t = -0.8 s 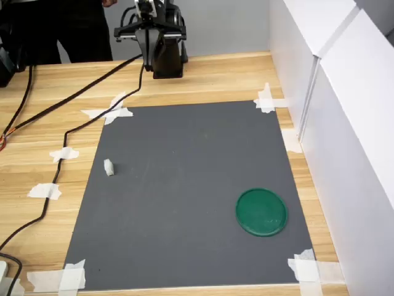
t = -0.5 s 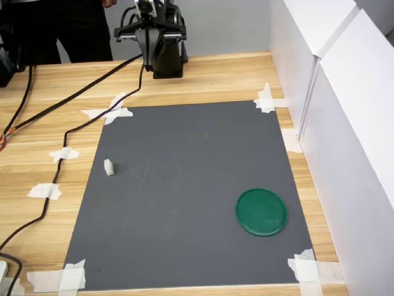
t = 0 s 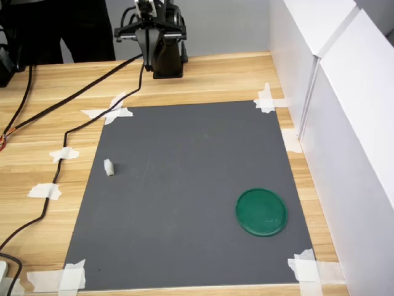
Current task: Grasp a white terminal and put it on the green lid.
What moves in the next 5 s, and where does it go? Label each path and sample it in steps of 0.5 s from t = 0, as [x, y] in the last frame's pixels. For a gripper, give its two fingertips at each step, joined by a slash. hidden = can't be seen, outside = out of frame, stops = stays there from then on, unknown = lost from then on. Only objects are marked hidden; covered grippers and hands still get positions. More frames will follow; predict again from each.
gripper: [151, 70]/[151, 70] [151, 70]/[151, 70] [150, 68]/[150, 68] [148, 56]/[148, 56] [150, 46]/[150, 46] [148, 37]/[141, 38] [152, 58]/[118, 63] [139, 88]/[105, 96] [132, 124]/[101, 134] [129, 147]/[98, 158] [133, 153]/[104, 164]

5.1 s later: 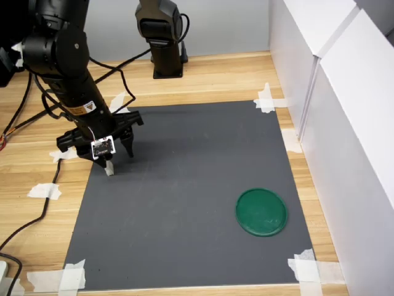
white terminal: [109, 167] [109, 167] [109, 167] [109, 167] [112, 167] [137, 172] [187, 186] [237, 199] [256, 204] stops
gripper: [133, 153]/[104, 164] [132, 151]/[103, 161] [119, 151]/[89, 160] [120, 156]/[91, 165] [121, 163]/[100, 171] [139, 164]/[134, 166] [232, 175]/[228, 179] [258, 200]/[254, 204] [265, 200]/[248, 213] [279, 150]/[262, 162] [176, 47]/[176, 47]

